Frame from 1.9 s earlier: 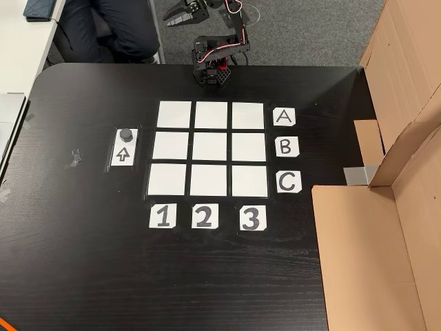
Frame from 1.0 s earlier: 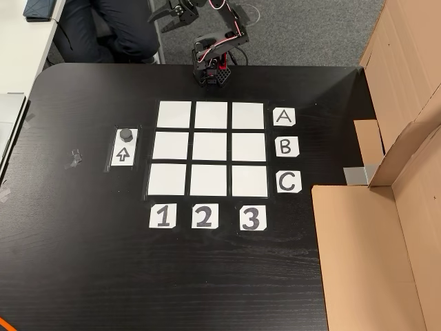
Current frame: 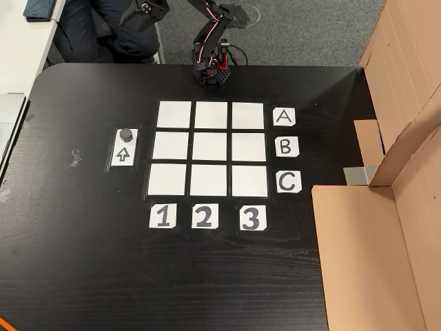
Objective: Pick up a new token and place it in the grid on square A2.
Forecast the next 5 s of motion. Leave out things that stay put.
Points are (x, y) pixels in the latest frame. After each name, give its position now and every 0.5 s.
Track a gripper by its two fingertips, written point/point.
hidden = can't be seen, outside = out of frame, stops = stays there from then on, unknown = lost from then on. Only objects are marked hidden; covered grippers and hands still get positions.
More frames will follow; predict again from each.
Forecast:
gripper: (121, 25)/(139, 32) (110, 47)/(129, 48) (104, 65)/(125, 61) (105, 81)/(125, 73) (108, 97)/(126, 87) (108, 114)/(123, 100) (111, 127)/(125, 113) (114, 137)/(128, 123) (118, 142)/(130, 127) (122, 146)/(131, 131) (124, 144)/(131, 132)

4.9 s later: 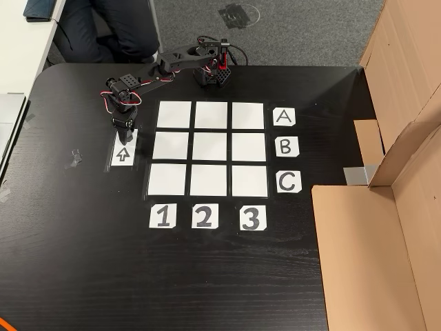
dark grey token: (127, 136) (127, 135) (121, 128) (134, 120) (152, 112) (171, 103) (191, 94) (201, 92) (203, 94) (205, 99) (207, 103)
gripper: (124, 145)/(131, 132) (124, 143)/(131, 131) (118, 136)/(126, 125) (131, 127)/(139, 117) (149, 119)/(156, 109) (171, 109)/(172, 100) (196, 99)/(189, 92) (208, 96)/(196, 90) (210, 98)/(199, 93) (213, 103)/(201, 97) (215, 107)/(202, 101)

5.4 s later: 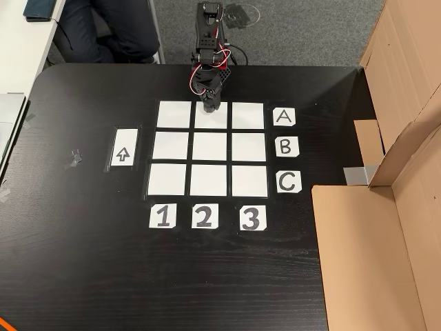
gripper: (217, 110)/(204, 103) (217, 111)/(204, 105) (217, 113)/(204, 106) (219, 115)/(204, 106) (223, 116)/(204, 106) (225, 116)/(204, 106) (224, 115)/(204, 105) (222, 110)/(203, 100) (215, 105)/(203, 95) (195, 90)/(194, 84) (170, 70)/(179, 70)

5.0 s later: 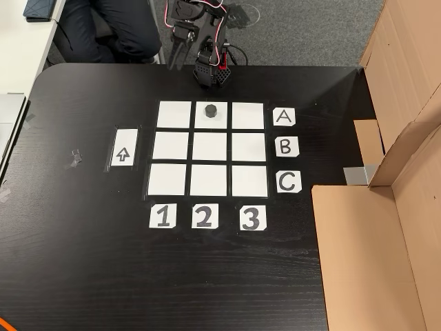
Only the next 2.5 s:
gripper: (170, 70)/(179, 70) (166, 58)/(176, 60) (168, 49)/(178, 53) (184, 51)/(191, 55) (203, 56)/(206, 58) (205, 54)/(207, 57)

